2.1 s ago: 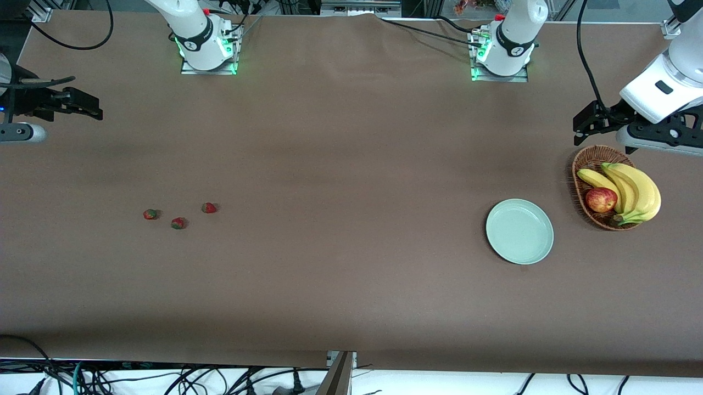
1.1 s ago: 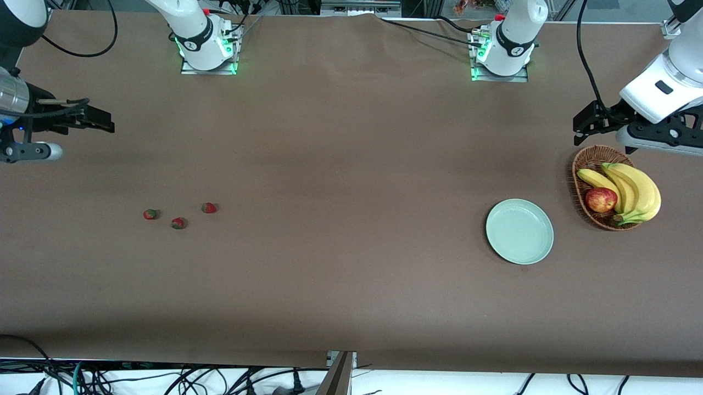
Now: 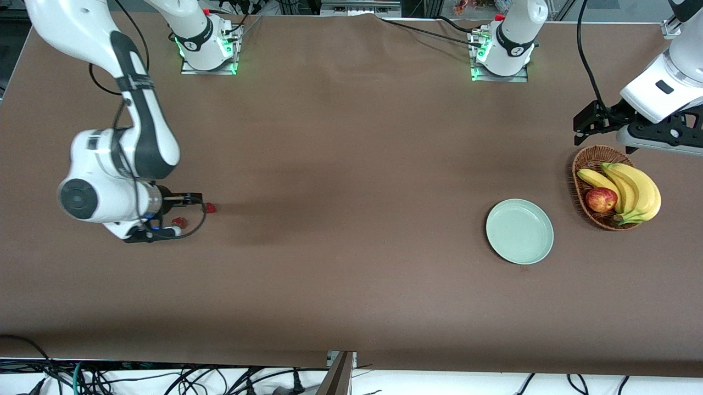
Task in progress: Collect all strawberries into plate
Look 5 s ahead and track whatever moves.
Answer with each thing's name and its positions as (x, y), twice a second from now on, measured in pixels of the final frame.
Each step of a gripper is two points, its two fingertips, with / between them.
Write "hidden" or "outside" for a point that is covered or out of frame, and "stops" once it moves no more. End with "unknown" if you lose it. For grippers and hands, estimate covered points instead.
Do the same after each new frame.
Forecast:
red strawberry: (209, 207) (209, 207) (209, 207) (209, 207) (217, 207) (269, 205) (357, 195) (396, 195) (400, 202) (403, 209) (403, 210)
robot's left gripper: (577, 142)/(624, 149) (577, 142)/(624, 149) (577, 142)/(624, 149) (577, 142)/(624, 149) (577, 142)/(624, 149) (577, 142)/(624, 149) (577, 142)/(624, 149) (577, 141)/(624, 149) (578, 140)/(625, 147) (551, 137)/(595, 147) (466, 178)/(499, 190)
robot's right gripper: (168, 203)/(199, 201) (184, 206)/(213, 204) (187, 208)/(215, 205) (197, 207)/(211, 205) (202, 208)/(212, 207) (257, 202)/(268, 203) (351, 190)/(361, 193) (394, 191)/(403, 193) (391, 192)/(410, 196) (333, 203)/(363, 208) (232, 209)/(266, 208)

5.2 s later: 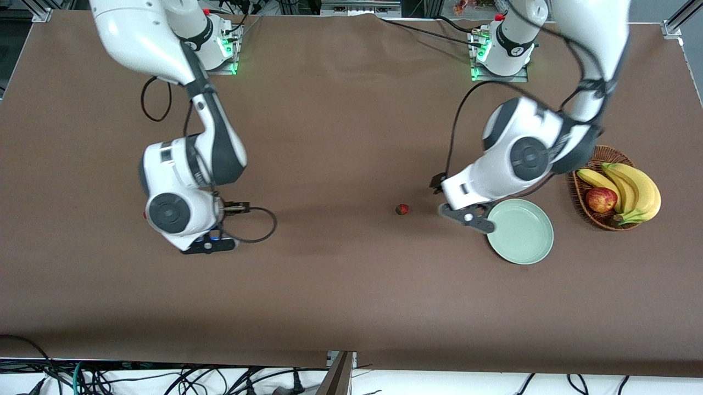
red strawberry: (403, 210) hidden hidden hidden hidden hidden hidden hidden hidden (535, 224) (535, 224)
red strawberry: hidden hidden (178, 223) hidden hidden hidden hidden hidden hidden (411, 207) (411, 207)
robot's left gripper: (435, 192)/(465, 205) (391, 199)/(417, 213) (392, 202)/(412, 214) (401, 207)/(410, 211) (475, 210)/(485, 216) (526, 222)/(535, 229) (532, 227)/(543, 237) (532, 223)/(557, 245) (497, 210)/(525, 227) (467, 201)/(497, 215) (415, 200)/(444, 208)
robot's right gripper: (205, 211)/(238, 208) (170, 219)/(200, 214) (159, 221)/(188, 217) (164, 222)/(183, 219) (172, 221)/(181, 220) (245, 214)/(254, 213) (342, 200)/(350, 201) (397, 182)/(405, 184) (401, 185)/(414, 187) (357, 200)/(385, 205) (257, 213)/(289, 212)

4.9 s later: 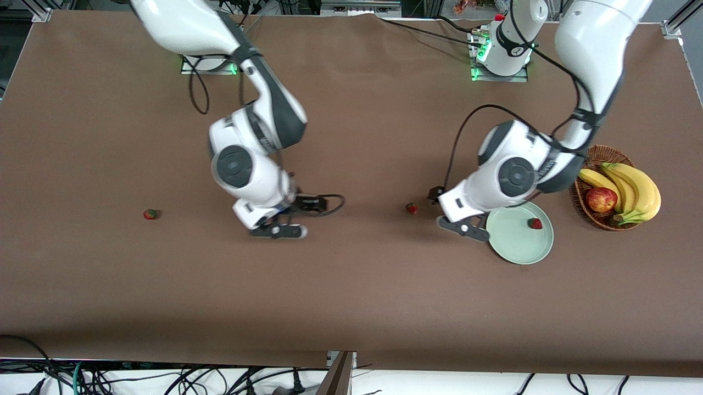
red strawberry: (411, 207) hidden hidden hidden hidden hidden hidden hidden (518, 233) stops
red strawberry: (151, 214) hidden hidden hidden hidden hidden hidden hidden hidden (380, 194) (401, 193)
robot's left gripper: (433, 201)/(462, 212) (400, 202)/(427, 210) (402, 204)/(424, 211) (410, 207)/(420, 211) (462, 213)/(473, 217) (516, 225)/(525, 232) (513, 226)/(532, 243) (540, 214)/(570, 238) (564, 203)/(599, 227) (574, 190)/(613, 211) (564, 185)/(602, 203)
robot's right gripper: (285, 210)/(317, 210) (181, 225)/(213, 218) (154, 223)/(182, 218) (139, 221)/(168, 216) (134, 219)/(161, 212) (142, 215)/(157, 212) (146, 215)/(157, 213) (210, 221)/(222, 219) (316, 205)/(328, 207) (383, 192)/(394, 195) (392, 186)/(407, 190)

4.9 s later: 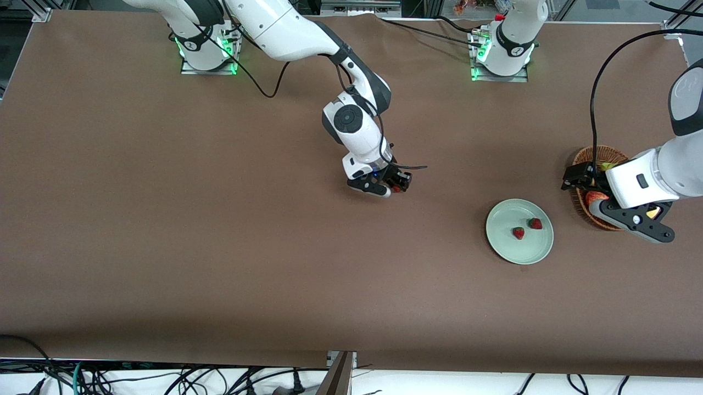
red strawberry: (397, 188) (412, 205) (412, 205) (412, 205) (412, 205) hidden hidden hidden hidden hidden (505, 234)
robot's left gripper: (565, 186)/(603, 204) (559, 185)/(596, 203) (494, 208)/(523, 228) (423, 207)/(447, 227) (413, 199)/(436, 216) (402, 196)/(427, 210) (405, 198)/(420, 207) (418, 205)/(428, 209) (476, 216)/(485, 223) (515, 223)/(522, 231) (512, 223)/(524, 237)
robot's right gripper: (393, 186)/(405, 189) (367, 196)/(394, 203) (277, 212)/(309, 213) (202, 213)/(237, 210) (136, 190)/(174, 189) (96, 147)/(137, 145) (71, 122)/(116, 120) (60, 114)/(107, 113) stops

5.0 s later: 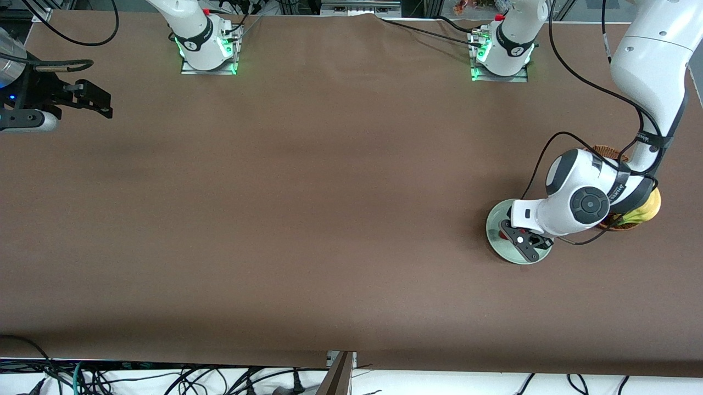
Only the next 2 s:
red strawberry: (505, 234) (511, 247) stops
robot's left gripper: (512, 223)/(525, 237) (524, 212)/(550, 236) (579, 181)/(618, 204) (592, 153)/(639, 160) (580, 150)/(624, 154)

